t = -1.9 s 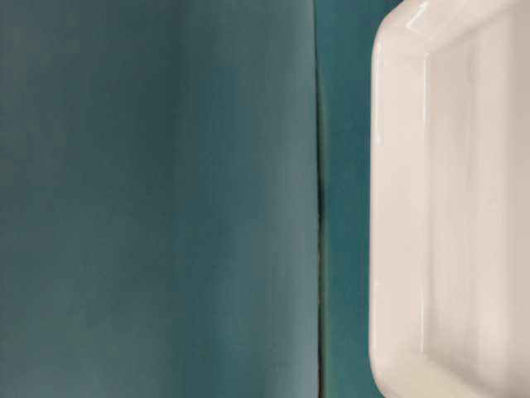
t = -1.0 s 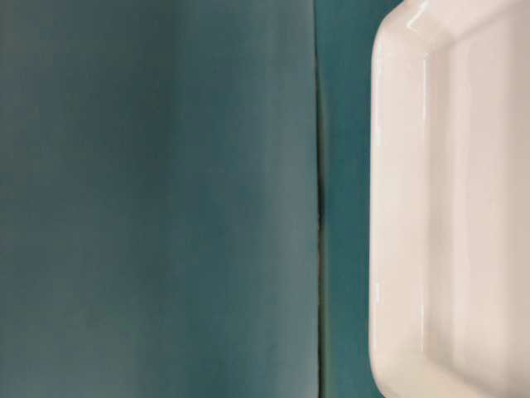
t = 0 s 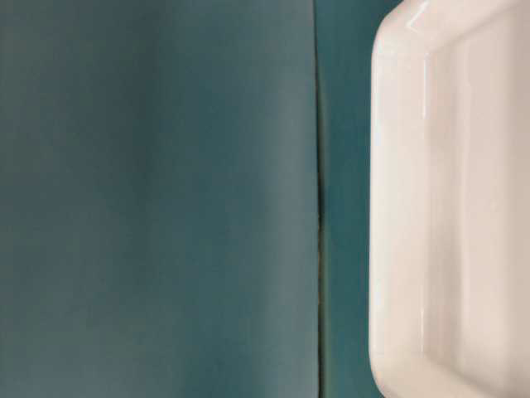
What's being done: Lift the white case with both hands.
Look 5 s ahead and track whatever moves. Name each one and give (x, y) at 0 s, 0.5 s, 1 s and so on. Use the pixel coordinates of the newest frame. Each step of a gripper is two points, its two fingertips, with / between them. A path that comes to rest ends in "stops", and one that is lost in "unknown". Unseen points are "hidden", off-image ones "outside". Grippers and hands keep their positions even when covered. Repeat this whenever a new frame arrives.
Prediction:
white case: (457, 201) (457, 201) (457, 201) (457, 201) (457, 201) (457, 201) (458, 201) (419, 200) (356, 198) (288, 196) (203, 189)
left gripper: outside outside outside outside (393, 396)/(386, 396) outside outside outside outside (224, 396)/(218, 396) outside
right gripper: outside outside outside (404, 18)/(395, 23) (411, 19)/(402, 24) (438, 8)/(428, 12) (452, 1)/(442, 4) outside outside outside outside

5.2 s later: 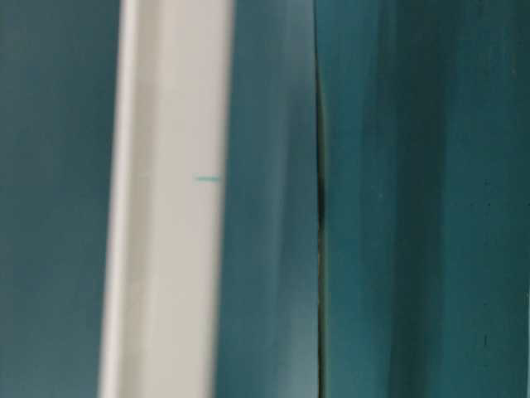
white case: (167, 186) (60, 182) (8, 149) hidden hidden (84, 189) (220, 193) (358, 196) (419, 198) (440, 194) (449, 194)
left gripper: outside outside outside outside outside outside outside outside (404, 396)/(398, 396) (419, 395)/(411, 392) (432, 395)/(421, 389)

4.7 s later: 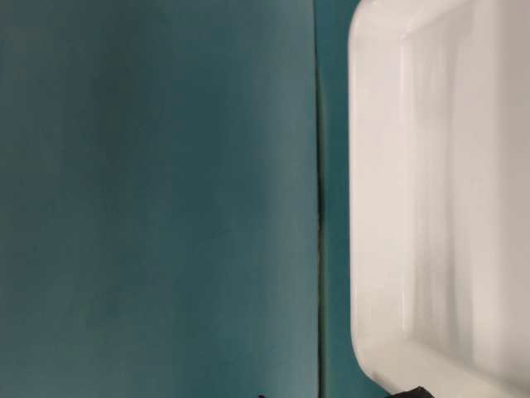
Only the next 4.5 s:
right gripper: outside outside outside (417, 1)/(411, 2) (322, 2)/(316, 8) (226, 2)/(220, 8) outside outside outside outside

